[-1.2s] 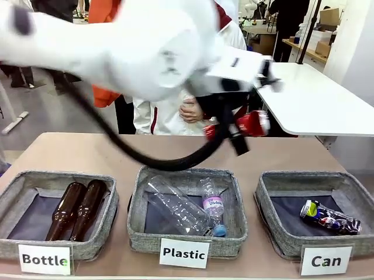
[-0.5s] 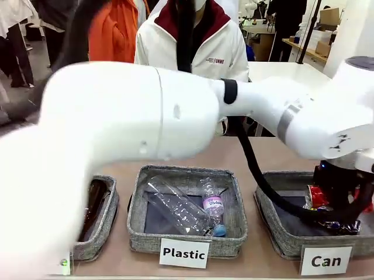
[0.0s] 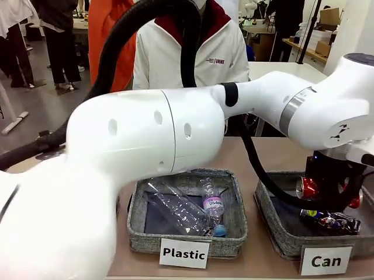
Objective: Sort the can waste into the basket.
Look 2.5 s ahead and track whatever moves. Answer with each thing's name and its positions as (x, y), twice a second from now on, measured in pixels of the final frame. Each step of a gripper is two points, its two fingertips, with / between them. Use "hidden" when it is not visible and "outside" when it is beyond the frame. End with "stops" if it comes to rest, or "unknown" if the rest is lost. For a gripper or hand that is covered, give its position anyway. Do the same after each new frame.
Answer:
crushed red can: (329, 193) (313, 222) (308, 222) stops
robot's left gripper: (326, 212)/(316, 194) (330, 215)/(315, 189) (322, 202)/(306, 175) (275, 157)/(261, 135) (202, 114)/(182, 107) (90, 122)/(89, 139)
robot's right gripper: outside outside outside outside (352, 146)/(355, 137) (303, 157)/(302, 140)

